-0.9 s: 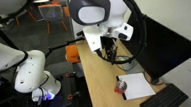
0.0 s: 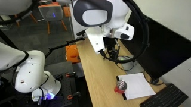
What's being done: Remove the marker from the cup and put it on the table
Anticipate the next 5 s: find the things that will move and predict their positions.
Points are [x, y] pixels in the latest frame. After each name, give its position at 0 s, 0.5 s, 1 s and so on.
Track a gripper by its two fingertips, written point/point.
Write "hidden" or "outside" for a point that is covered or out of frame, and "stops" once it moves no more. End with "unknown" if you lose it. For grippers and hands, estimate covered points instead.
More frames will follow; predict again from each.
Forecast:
gripper: [111, 60]/[105, 49] [126, 67]/[117, 60] [133, 80]/[122, 73] [133, 80]/[122, 74] [133, 80]/[122, 75] [128, 81]/[124, 78] [124, 82]/[121, 80] [123, 84]/[119, 80] [123, 85]/[119, 82] [124, 86]/[120, 83] [124, 86]/[122, 85]

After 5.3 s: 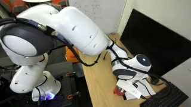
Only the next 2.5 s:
white marker with red cap: hidden hidden [115, 75] [105, 69] [101, 67] [100, 68]
gripper: [126, 87]/[124, 86] [128, 86]/[125, 84] [118, 73]/[116, 72] [105, 67]/[103, 67] [102, 65]/[100, 65] [105, 65]/[100, 64]

